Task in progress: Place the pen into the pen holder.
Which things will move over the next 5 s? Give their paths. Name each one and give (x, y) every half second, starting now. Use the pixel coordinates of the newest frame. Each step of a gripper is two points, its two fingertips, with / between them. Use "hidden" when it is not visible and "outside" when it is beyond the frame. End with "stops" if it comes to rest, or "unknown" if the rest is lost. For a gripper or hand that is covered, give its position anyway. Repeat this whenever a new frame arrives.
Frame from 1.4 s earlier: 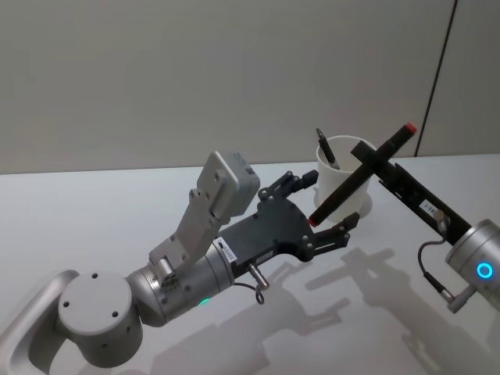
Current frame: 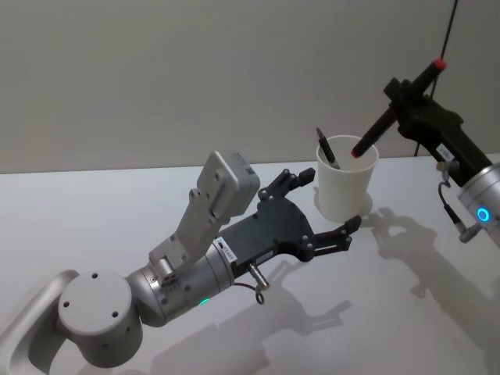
black marker with red ends: (398, 109) (384, 110) (369, 120) (354, 157) (348, 178) stops
robot's left gripper: (313, 175)/(356, 221) (313, 175)/(356, 221) (313, 175)/(356, 221) (313, 175)/(356, 221) (313, 175)/(356, 221) (313, 175)/(356, 221) (313, 175)/(356, 221) (306, 172)/(349, 216) (266, 152)/(312, 188) (224, 137)/(273, 165) (207, 132)/(257, 157)
robot's right gripper: (392, 83)/(401, 84) (374, 86)/(385, 83) (356, 101)/(367, 97) (344, 112)/(357, 107) (329, 119)/(364, 105) (324, 119)/(372, 100) (332, 104)/(381, 86) (339, 107)/(388, 90) (360, 139)/(411, 122) (382, 169)/(434, 152) (385, 173)/(437, 157)

